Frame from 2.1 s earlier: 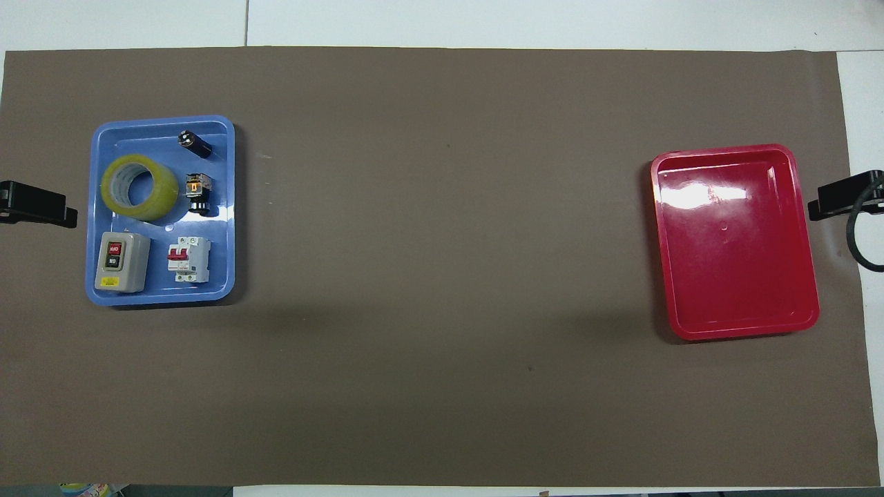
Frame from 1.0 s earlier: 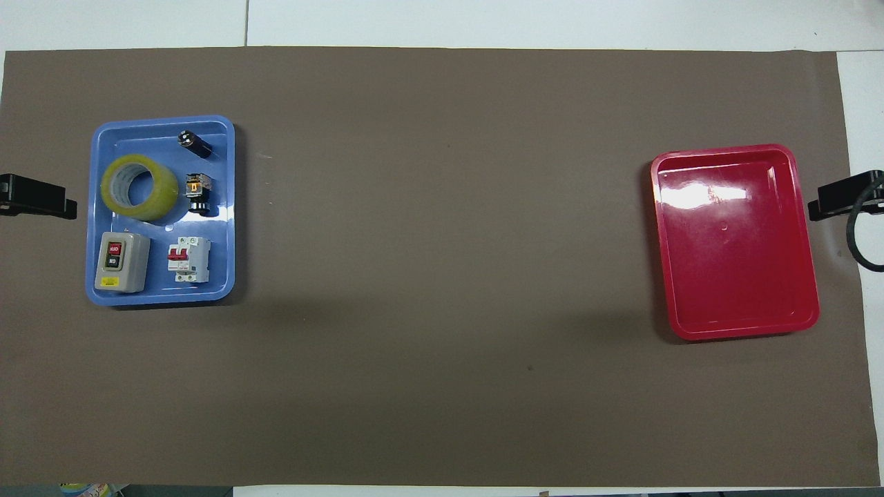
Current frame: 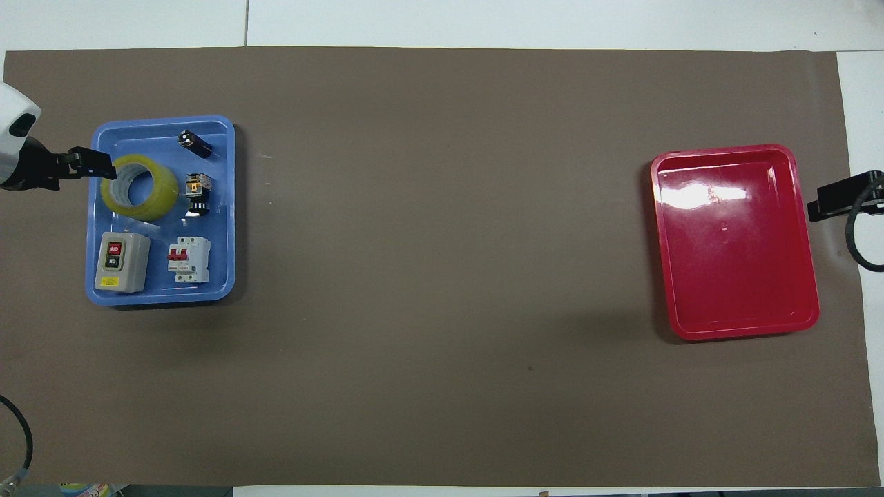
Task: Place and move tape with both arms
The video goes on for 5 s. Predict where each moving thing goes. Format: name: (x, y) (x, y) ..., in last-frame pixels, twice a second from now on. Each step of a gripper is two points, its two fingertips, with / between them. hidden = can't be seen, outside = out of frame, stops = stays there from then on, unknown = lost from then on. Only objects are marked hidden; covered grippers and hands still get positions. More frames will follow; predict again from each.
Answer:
yellow tape roll: (139, 188) (139, 188) (139, 188) (140, 188) (135, 185) (171, 178) (308, 201) (410, 229) (446, 241) stops
robot's left gripper: (104, 170)/(49, 180) (127, 176)/(81, 197) (127, 182)/(84, 206) (135, 197)/(107, 213) (115, 193)/(105, 199) (136, 185)/(124, 189) (288, 206)/(276, 209) (404, 237)/(393, 240) (428, 241)/(412, 246) (410, 215)/(361, 233) (272, 205)/(214, 217)
robot's right gripper: outside/(817, 210) outside/(817, 210) outside/(817, 210) outside/(817, 210) outside/(817, 210) outside/(817, 210) outside/(816, 210) outside/(816, 210) outside/(816, 210) outside/(808, 211) (698, 182)/(630, 185)

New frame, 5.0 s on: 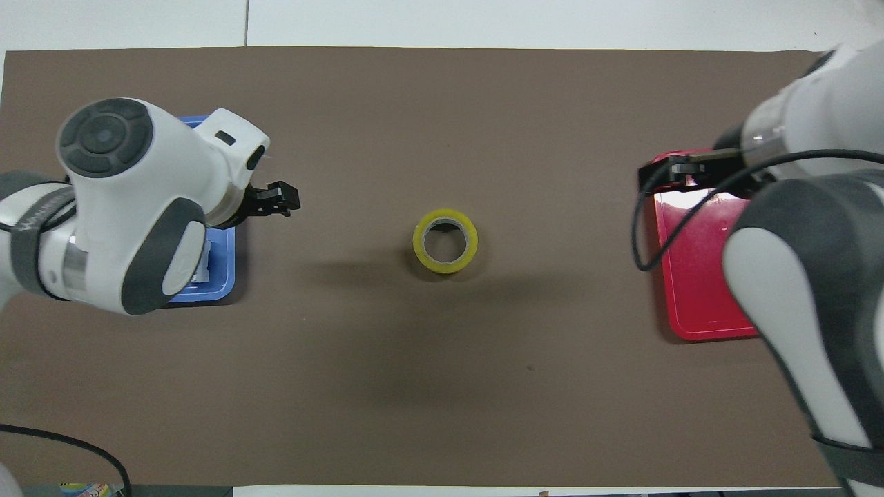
yellow tape roll: (445, 240) (445, 240) (445, 240) (445, 240) (454, 238) (541, 223) (738, 203) (740, 218) (728, 231) stops
robot's left gripper: (279, 206)/(221, 218) (164, 196)/(98, 205) (65, 203)/outside (63, 215)/outside (71, 217)/outside (70, 210)/outside (70, 199)/outside stops
robot's right gripper: (712, 183)/(644, 187) (513, 201)/(460, 201) (507, 222)/(458, 222) (499, 240)/(461, 240) (482, 245)/(471, 245) (570, 200)/(558, 200) (777, 194)/(765, 196) (770, 208)/(759, 211) (763, 221)/(749, 224) (812, 196)/(759, 207) (876, 192)/(810, 199)

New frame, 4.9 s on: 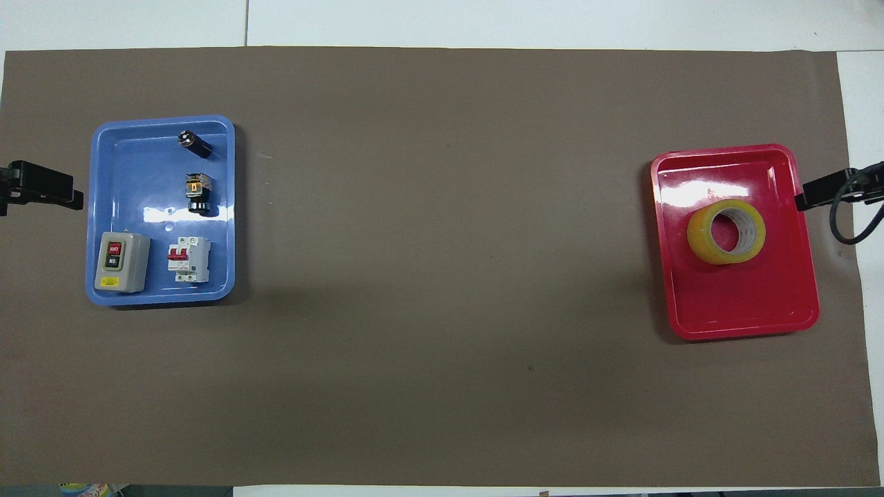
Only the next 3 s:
robot's right gripper: (866, 195)/(802, 201) outside/(829, 191) outside/(856, 216) outside/(837, 222) outside/(843, 225) stops

